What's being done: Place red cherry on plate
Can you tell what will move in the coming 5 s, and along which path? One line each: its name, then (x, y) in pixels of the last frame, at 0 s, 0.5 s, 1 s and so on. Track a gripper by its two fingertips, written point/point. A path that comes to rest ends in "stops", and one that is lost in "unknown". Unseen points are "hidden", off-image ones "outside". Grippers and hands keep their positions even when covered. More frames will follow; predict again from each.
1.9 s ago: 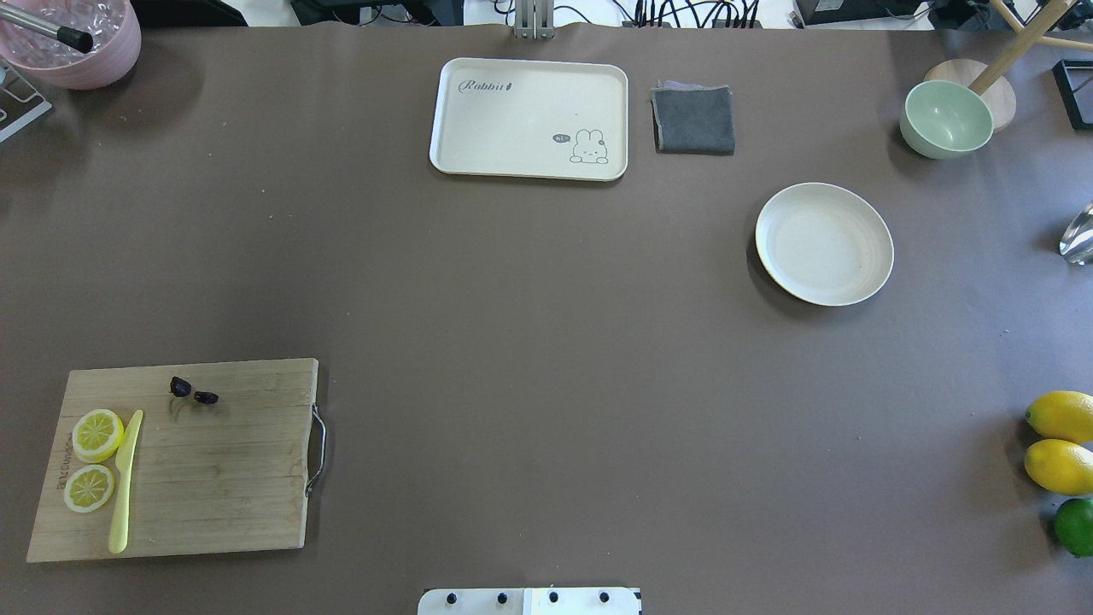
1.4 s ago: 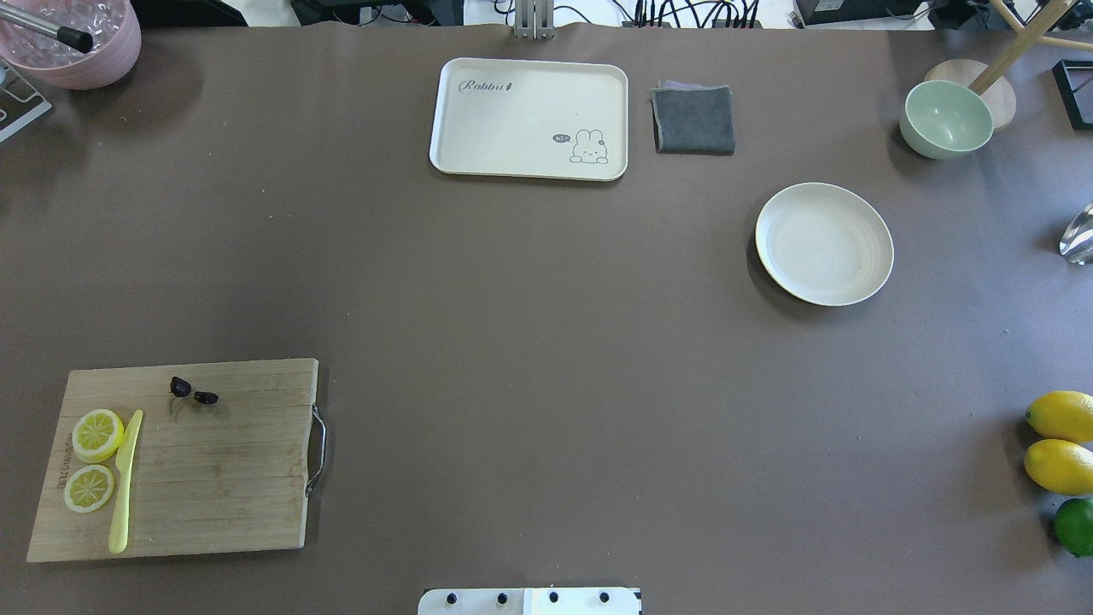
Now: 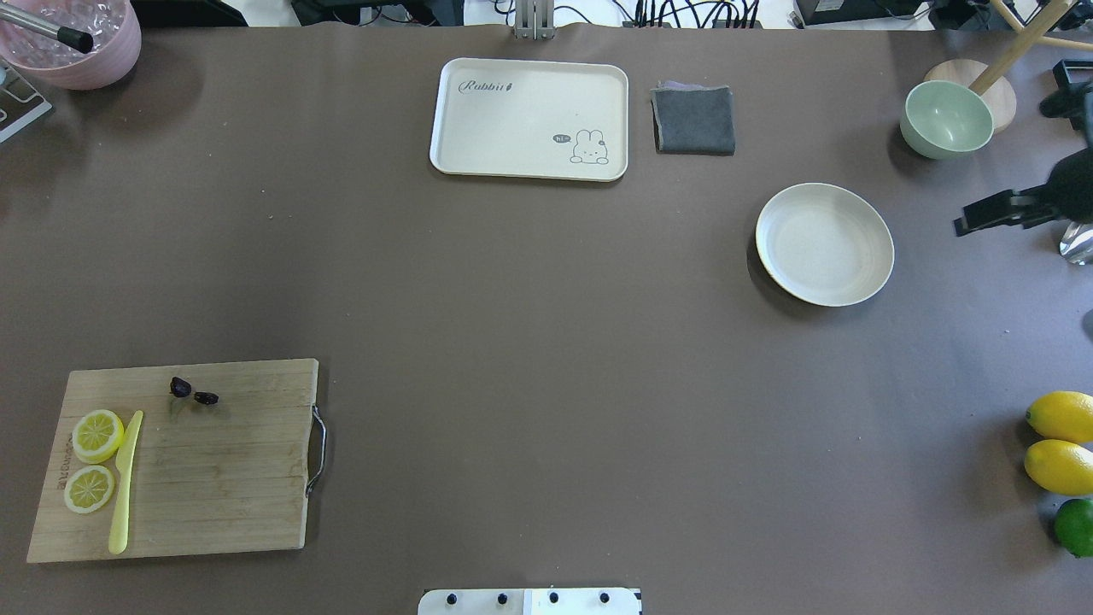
round white plate: (825, 244) (825, 244) (825, 244) (816, 250) (778, 245) (657, 252) (537, 297) (506, 313) stops
robot's left gripper: outside outside outside outside outside outside outside outside outside outside (70, 326)/(134, 322)
robot's right gripper: (963, 228)/(1026, 220) (862, 248)/(916, 249) (868, 256)/(915, 259) (880, 259)/(892, 260) (852, 245)/(855, 246) (723, 261)/(725, 262) (596, 316)/(599, 317) (561, 317)/(582, 324) (616, 233)/(681, 249) (801, 175)/(873, 179) (976, 166)/(1049, 159)

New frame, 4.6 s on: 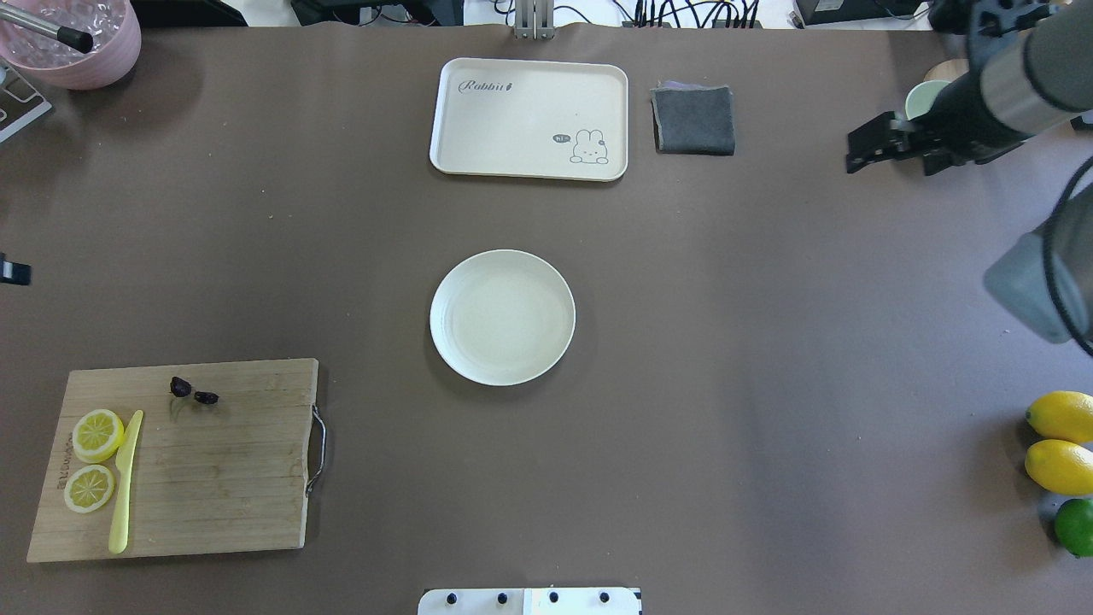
pair of dark red cherries: (191, 393) (191, 393) (191, 392) (193, 387) (194, 381) (200, 366) (273, 325) (425, 283) (505, 285) (516, 285) (516, 285)
robot's left gripper: outside/(23, 276) (90, 337)/(154, 333) (145, 379)/(200, 382) (158, 393)/(199, 397) (165, 393)/(197, 396) (190, 383)/(196, 383) (268, 342)/(274, 342) (424, 298)/(428, 298) (482, 289)/(499, 287) (408, 259)/(465, 256) (191, 180)/(259, 188)
robot's right gripper: (848, 168)/(920, 168) (1005, 170)/(1078, 162) (1044, 176)/outside (1048, 177)/outside (1051, 176)/outside (1052, 176)/outside (1055, 178)/outside (1062, 181)/outside (1066, 185)/outside (1071, 187)/outside outside

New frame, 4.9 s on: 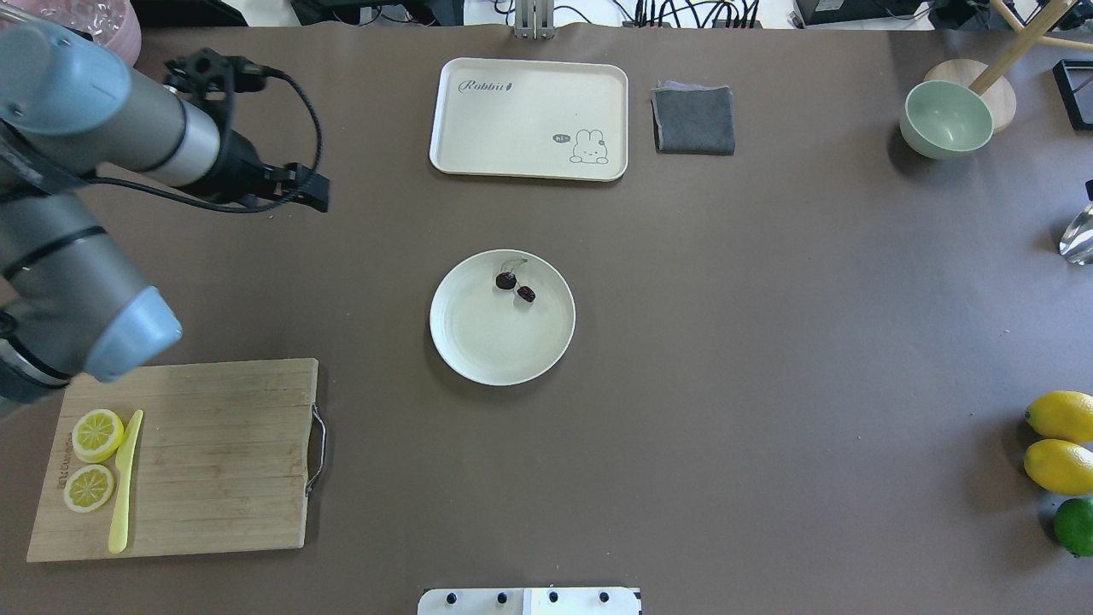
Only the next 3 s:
robot's left gripper: (250, 198)/(315, 203) outside/(2, 129) outside outside stops

